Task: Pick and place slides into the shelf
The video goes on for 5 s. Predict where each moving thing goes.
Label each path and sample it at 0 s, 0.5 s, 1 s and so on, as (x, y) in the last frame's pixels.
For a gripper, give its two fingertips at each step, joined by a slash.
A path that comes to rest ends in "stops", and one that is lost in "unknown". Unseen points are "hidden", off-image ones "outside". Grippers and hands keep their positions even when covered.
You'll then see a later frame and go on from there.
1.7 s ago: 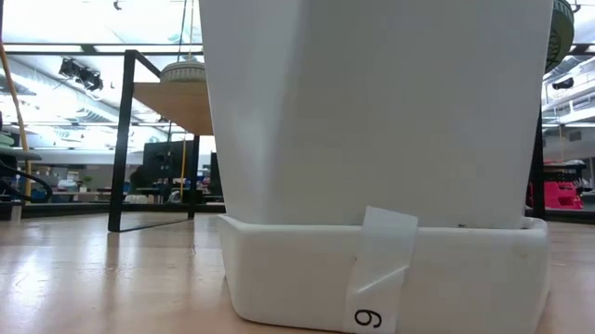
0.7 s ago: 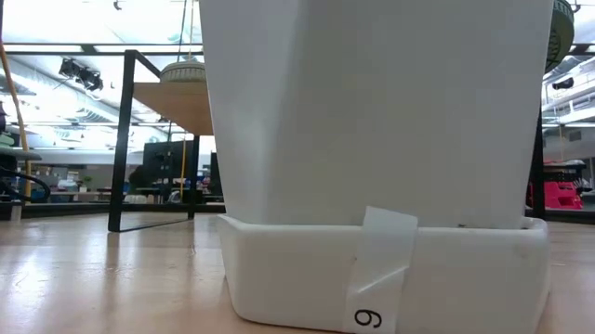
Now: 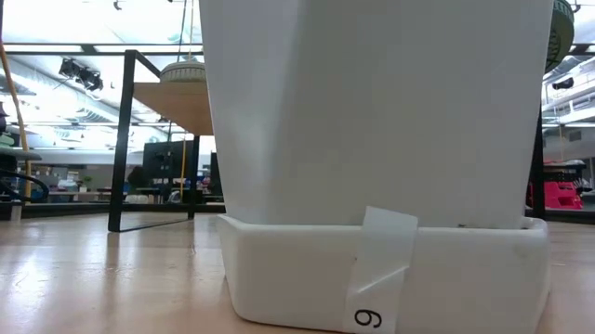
left gripper: outside outside (192, 15)/(191, 10) (178, 22)/(177, 17) (168, 36)/(167, 31) (166, 63)/(165, 58) (164, 79)/(163, 75) (165, 67)/(164, 62) (166, 54)/(164, 49) (166, 49)/(164, 44) (166, 49)/(164, 44)

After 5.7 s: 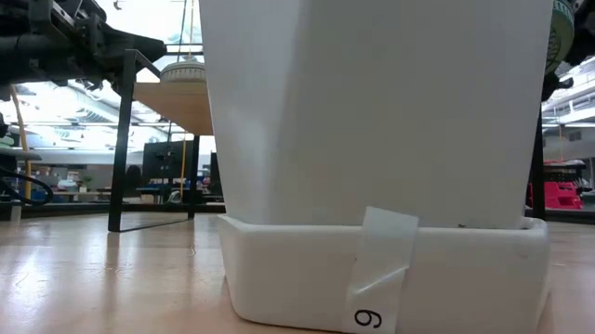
right gripper: (497, 58)/(499, 52) (487, 56)/(489, 50) (476, 54)/(478, 48) (473, 59)/(475, 54) (470, 65)/(471, 59) (470, 69)/(471, 64) (470, 69)/(471, 63) (470, 68)/(471, 62) (470, 71)/(471, 66) stops

